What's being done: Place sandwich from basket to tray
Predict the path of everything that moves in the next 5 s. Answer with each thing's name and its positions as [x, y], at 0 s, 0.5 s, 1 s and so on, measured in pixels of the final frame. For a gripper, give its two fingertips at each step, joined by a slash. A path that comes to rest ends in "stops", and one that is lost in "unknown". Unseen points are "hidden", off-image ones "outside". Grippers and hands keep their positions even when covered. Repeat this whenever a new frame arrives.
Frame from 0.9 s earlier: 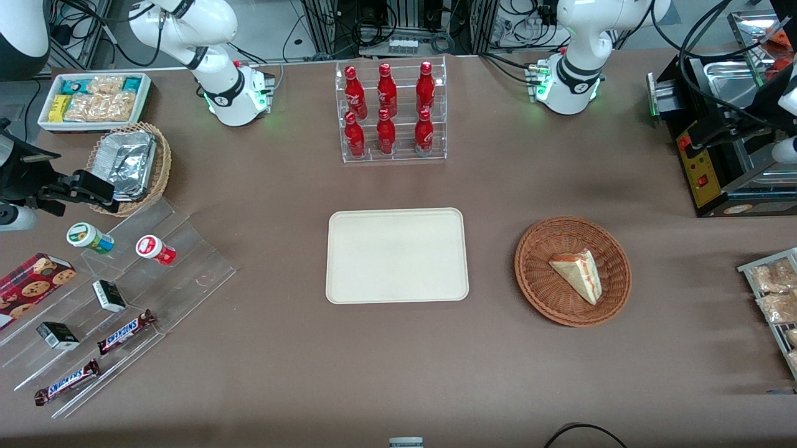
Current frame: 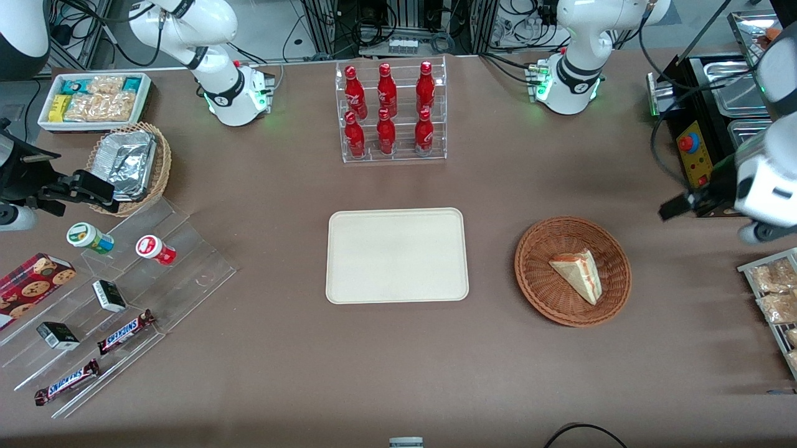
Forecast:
triangular sandwich: [578, 274] [578, 274] [578, 274] [580, 271] [584, 267] [588, 262] [521, 255] [439, 259] [425, 263] [411, 257] [406, 255]
gripper: [664, 214]/[706, 198] [619, 259]/[642, 233] [582, 270]/[602, 246] [573, 275]/[594, 252] [576, 273]/[587, 261] [598, 261]/[602, 257] [516, 237]/[522, 235] [432, 238]/[437, 236] [421, 248]/[427, 247] [409, 248]/[414, 247] [398, 244]/[415, 242]

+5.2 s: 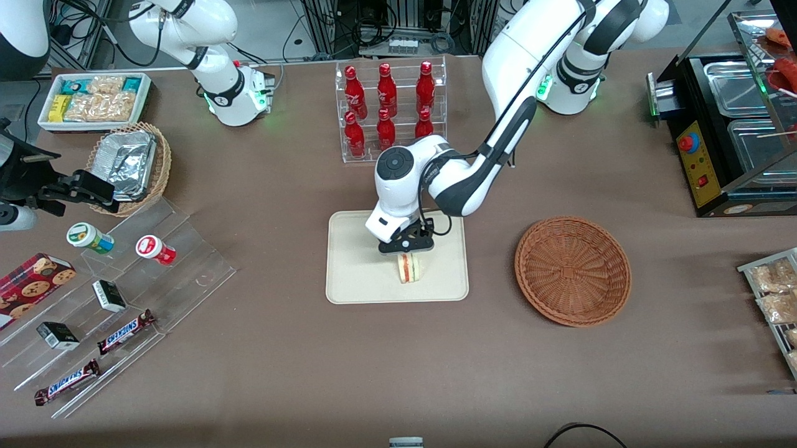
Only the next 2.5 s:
gripper: [394, 245]/[419, 242] [399, 234]/[435, 224] [479, 218]/[519, 198] [603, 220]/[648, 200] [687, 193]/[740, 182] [727, 155]/[783, 152]

